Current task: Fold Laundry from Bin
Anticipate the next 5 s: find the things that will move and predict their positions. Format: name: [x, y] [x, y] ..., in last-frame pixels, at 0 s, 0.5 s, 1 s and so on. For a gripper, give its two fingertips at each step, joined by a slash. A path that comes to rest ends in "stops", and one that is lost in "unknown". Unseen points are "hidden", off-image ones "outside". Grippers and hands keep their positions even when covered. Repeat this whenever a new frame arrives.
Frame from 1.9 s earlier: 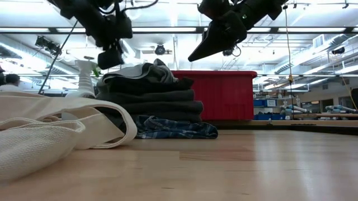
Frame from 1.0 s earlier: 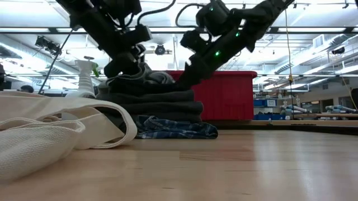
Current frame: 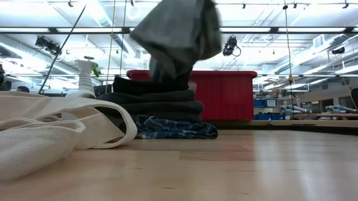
grey t-shirt: [178, 35] [263, 95] [268, 105] [272, 116] [274, 120] stops
stack of folded dark clothes: [152, 109] [152, 109] [144, 110] [136, 111] [99, 108] [76, 106] stops
robot's left gripper: outside outside [183, 61]/[178, 59] [157, 111]/[156, 112] [104, 112]/[99, 111] [131, 58]/[131, 57] [150, 26]/[148, 20] [154, 43]/[150, 39] [132, 21]/[112, 16] [129, 4]/outside [129, 9]/outside
robot's right gripper: outside outside outside/[245, 3] [235, 26]/[235, 27] [237, 26]/[237, 27] [232, 25]/[232, 27] [232, 31]/[233, 36] [219, 18]/[221, 22] [230, 58]/[232, 59] [258, 62]/[254, 62] [262, 89]/[257, 84]

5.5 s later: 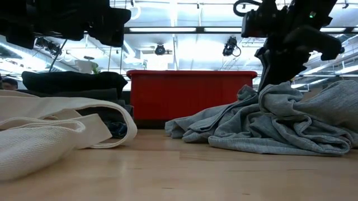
grey t-shirt: [274, 120] [269, 111] [265, 103] [262, 99] [263, 99] [260, 97] [239, 95] [232, 89] [228, 81] [195, 59] [189, 62]
robot's left gripper: [128, 14]/[107, 3] [158, 36]/[155, 28] [182, 9]/outside [208, 39]/[218, 30] [197, 27]/[201, 14] [205, 41]/[209, 35] [181, 18]/[181, 17] outside outside outside outside
robot's right gripper: [261, 99]/[260, 98] [220, 13]/[221, 13] [218, 4]/[218, 4] [214, 7]/[214, 7] [220, 3]/[220, 3] outside outside/[261, 4] [278, 32]/[267, 42] outside [191, 30]/[197, 28] outside

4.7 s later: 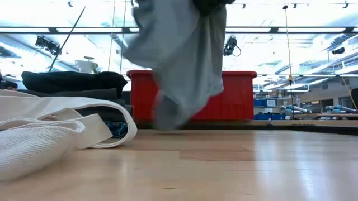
grey t-shirt: [182, 50] [193, 70] [145, 70] [141, 72] [149, 77] [157, 81] [162, 80] [180, 84] [218, 99] [232, 116] [235, 120]
robot's left gripper: outside outside outside outside outside outside outside outside outside [163, 60]/[152, 59] [167, 96]/[155, 97]
robot's right gripper: [202, 15]/[210, 10] outside outside [170, 20]/[176, 24] outside outside outside outside [299, 25]/[289, 35] outside [309, 41]/[305, 51]

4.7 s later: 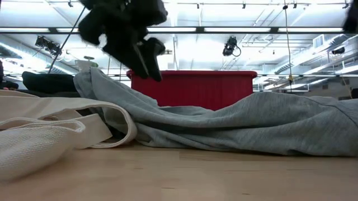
grey t-shirt: [235, 120] [235, 120] [235, 119] [233, 110] [232, 106] [232, 104] [239, 110] [248, 122] [252, 130] [252, 132] [253, 135]
robot's left gripper: [160, 79]/[147, 76] [169, 116]/[157, 119] [207, 89]/[206, 89] [235, 37]/[235, 37] [241, 15]/[241, 15] outside [223, 19]/[222, 16] [196, 83]/[191, 85] [195, 98]/[193, 98] [217, 119]/[214, 121] [206, 119]/[197, 113]
robot's right gripper: outside [273, 24]/[272, 34] [271, 20]/[267, 33] [249, 51]/[252, 53] [245, 44]/[246, 43] [234, 69]/[237, 65] [303, 60]/[302, 60] outside outside outside outside

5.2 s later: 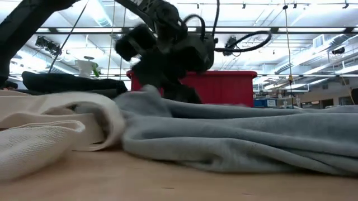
grey t-shirt: [255, 137] [247, 145] [243, 148] [243, 148] [243, 148] [243, 147] [255, 112] [206, 72] [190, 60] [183, 54] [176, 49]
cream canvas tote bag: [48, 132] [40, 131] [37, 131] [37, 131] [37, 131] [37, 131] [44, 131] stops
robot's left gripper: [168, 115]/[153, 100] [126, 86]/[94, 61] [201, 102]/[182, 95] [191, 74]/[177, 63] [185, 99]/[169, 92] [168, 111]/[167, 111] [164, 6]/[164, 6] outside outside outside outside
robot's right gripper: outside outside outside outside outside outside [309, 14]/[309, 14] outside [233, 19]/[234, 18] outside outside

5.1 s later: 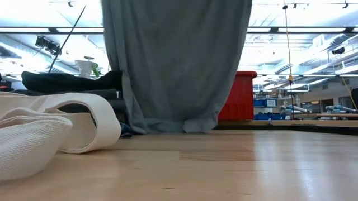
grey t-shirt: [175, 47] [217, 46] [229, 32] [224, 49] [224, 94] [227, 100] [229, 112] [224, 124] [223, 122] [221, 145] [221, 145]
robot's left gripper: outside outside outside outside outside outside [165, 17]/[165, 17] [160, 49]/[161, 49] [152, 32]/[156, 34] [151, 40]/[149, 35] [150, 74]/[148, 72]
robot's right gripper: outside outside outside outside outside outside [262, 1]/[262, 2] [264, 46]/[266, 45] [267, 41]/[275, 39] [269, 49]/[275, 50] [260, 51]/[262, 56]

